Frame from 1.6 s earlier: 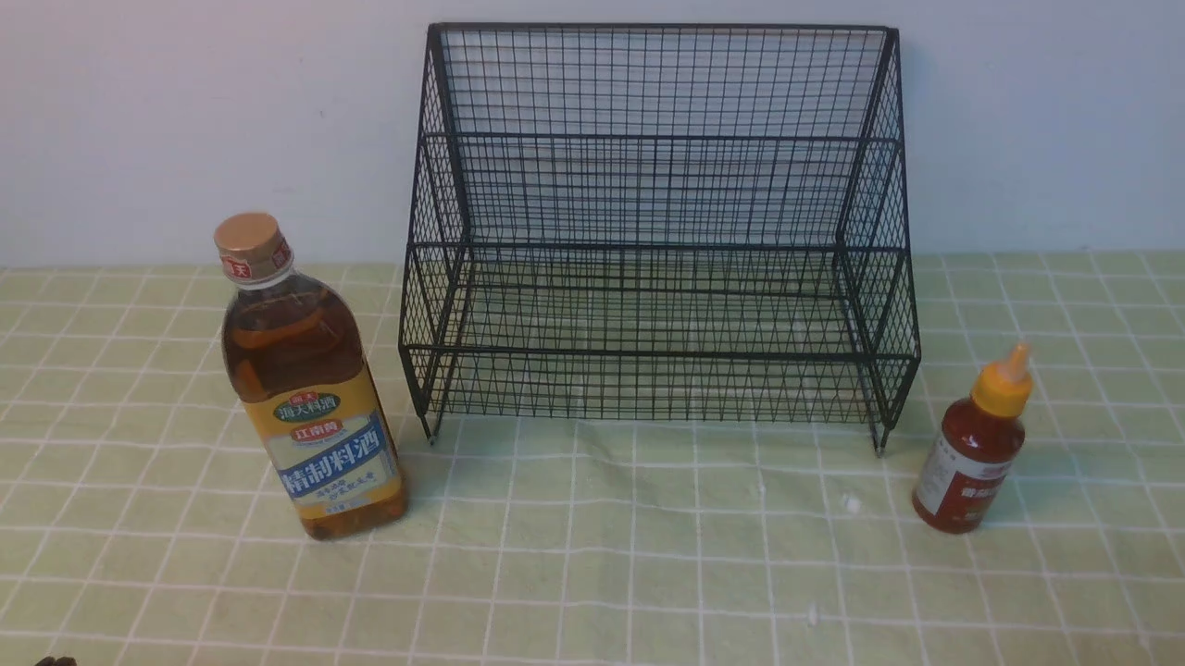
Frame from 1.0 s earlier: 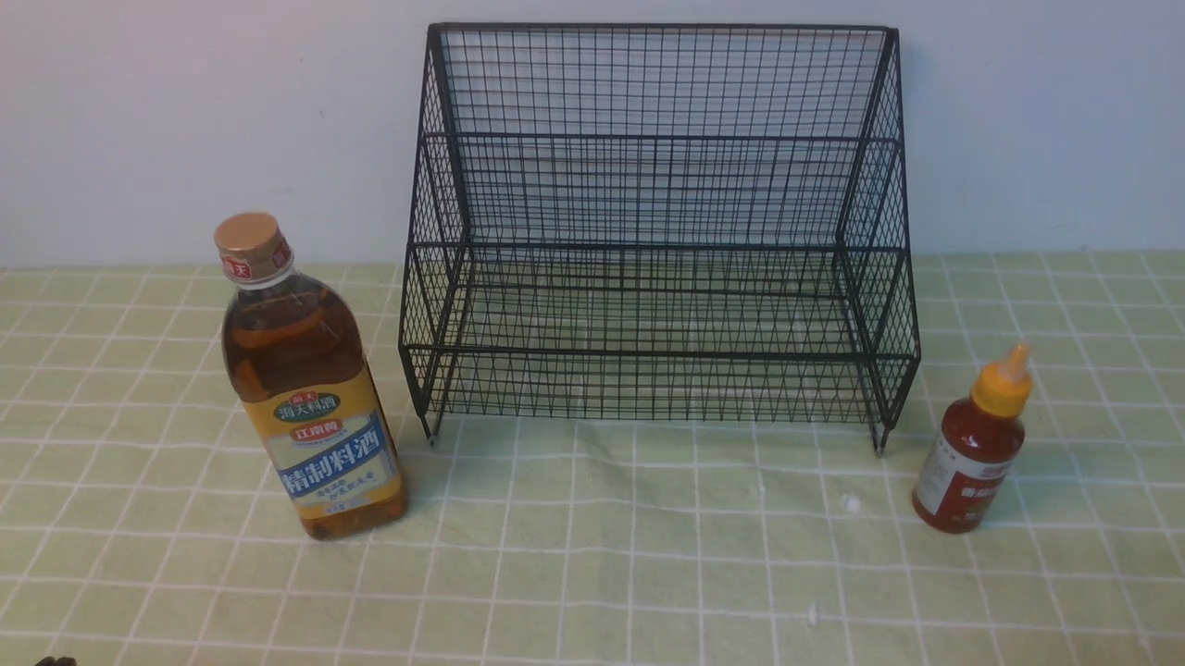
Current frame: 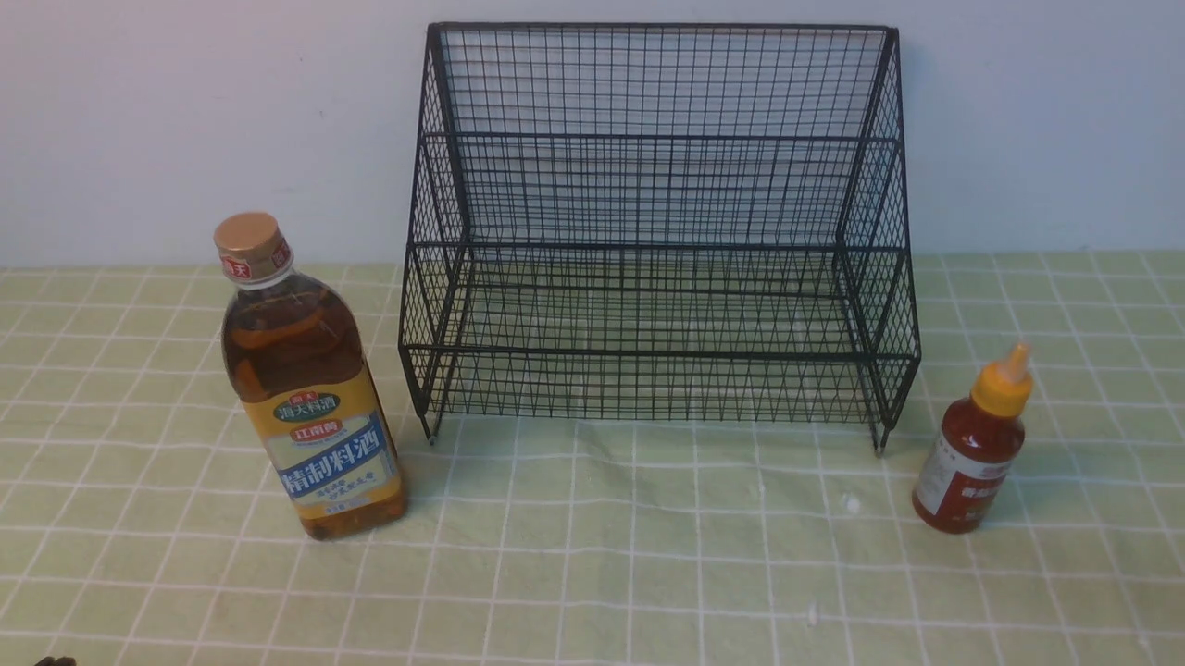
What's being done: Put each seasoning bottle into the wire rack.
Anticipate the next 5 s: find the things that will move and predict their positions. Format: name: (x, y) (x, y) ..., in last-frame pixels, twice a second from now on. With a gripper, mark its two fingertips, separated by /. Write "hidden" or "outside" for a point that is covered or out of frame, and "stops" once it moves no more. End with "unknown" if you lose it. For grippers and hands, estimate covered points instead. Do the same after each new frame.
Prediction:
red sauce bottle with yellow cap: (972, 450) (972, 450) (976, 448) (985, 444) (994, 439) (961, 357) (875, 280) (858, 276) (839, 294) (825, 322) (820, 320)
robot's right gripper: outside outside (1114, 269)/(1156, 270) (979, 366)/(1072, 352) (982, 416)/(1027, 408) (1111, 221)/(1170, 211) (908, 174)/(955, 170) (869, 204)/(915, 197) (841, 251)/(884, 243) (813, 279)/(871, 267) (884, 76)/(916, 73)

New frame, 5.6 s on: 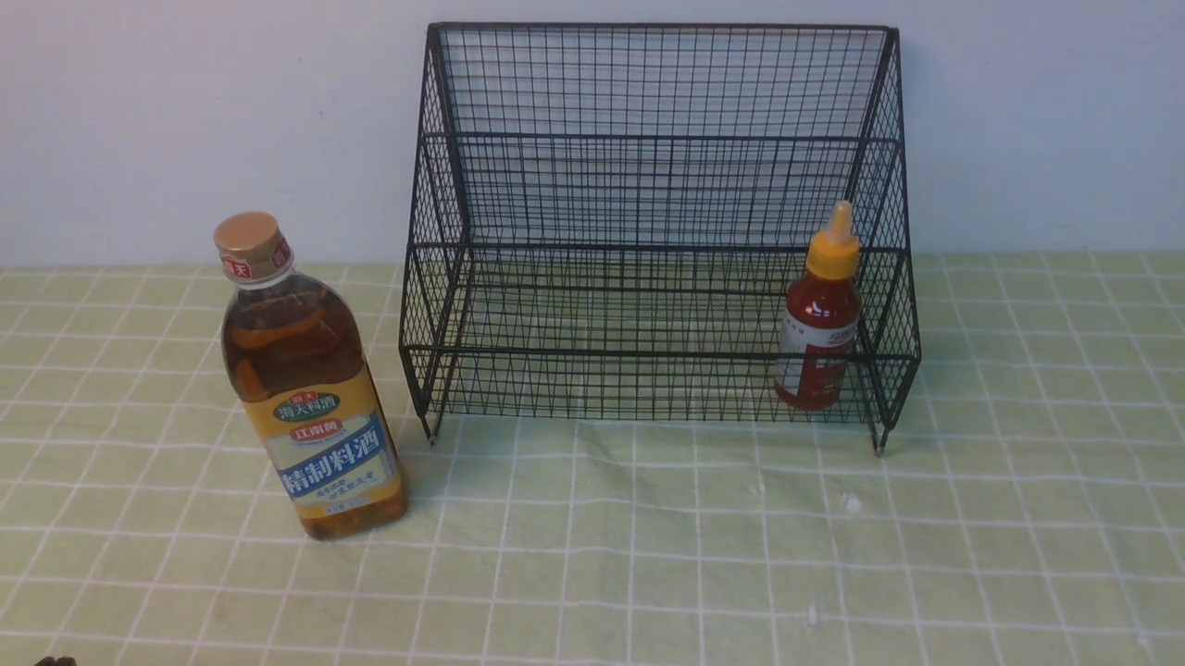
large amber cooking wine bottle: (309, 388) (309, 388) (309, 388) (309, 388) (309, 388) (309, 388) (309, 388) (309, 388) (309, 388) (266, 347) (233, 154)
robot's left gripper: outside outside outside outside outside outside outside (111, 188)/(179, 204) (220, 202)/(314, 222) (269, 240)/(315, 249) outside

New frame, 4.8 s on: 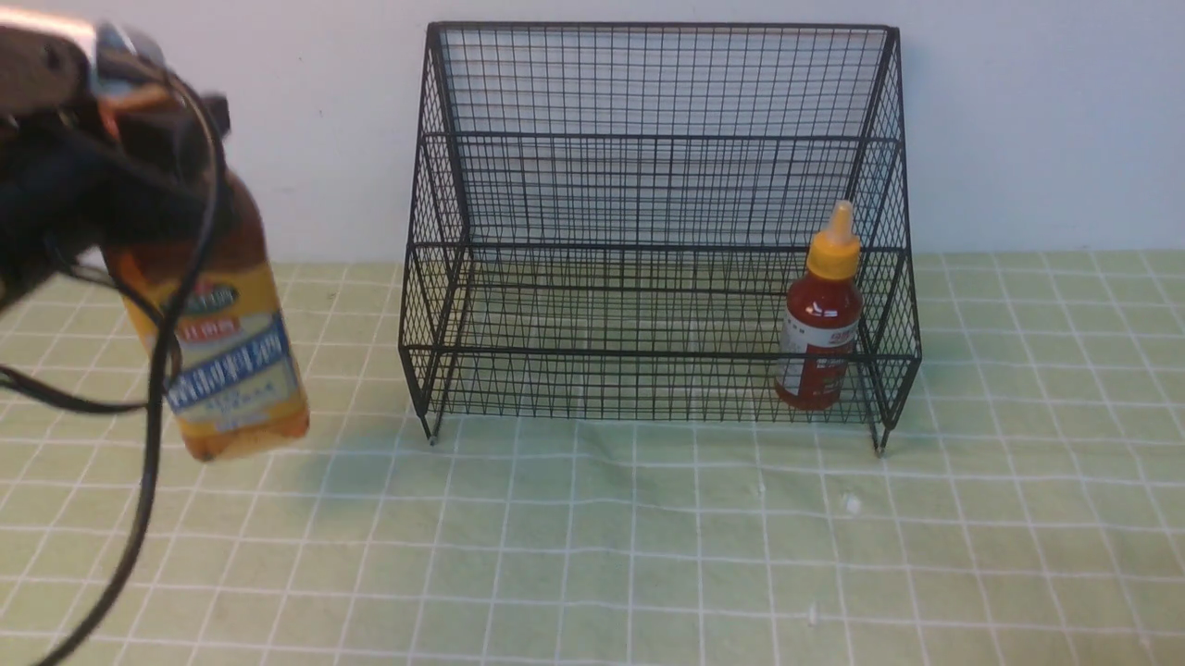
large amber cooking wine bottle: (202, 285) (307, 28) (484, 63) (518, 129) (547, 186) stops
robot's left gripper: (149, 72)/(210, 84) outside outside outside (552, 33)/(587, 45) outside outside (86, 40)/(91, 41) outside outside outside

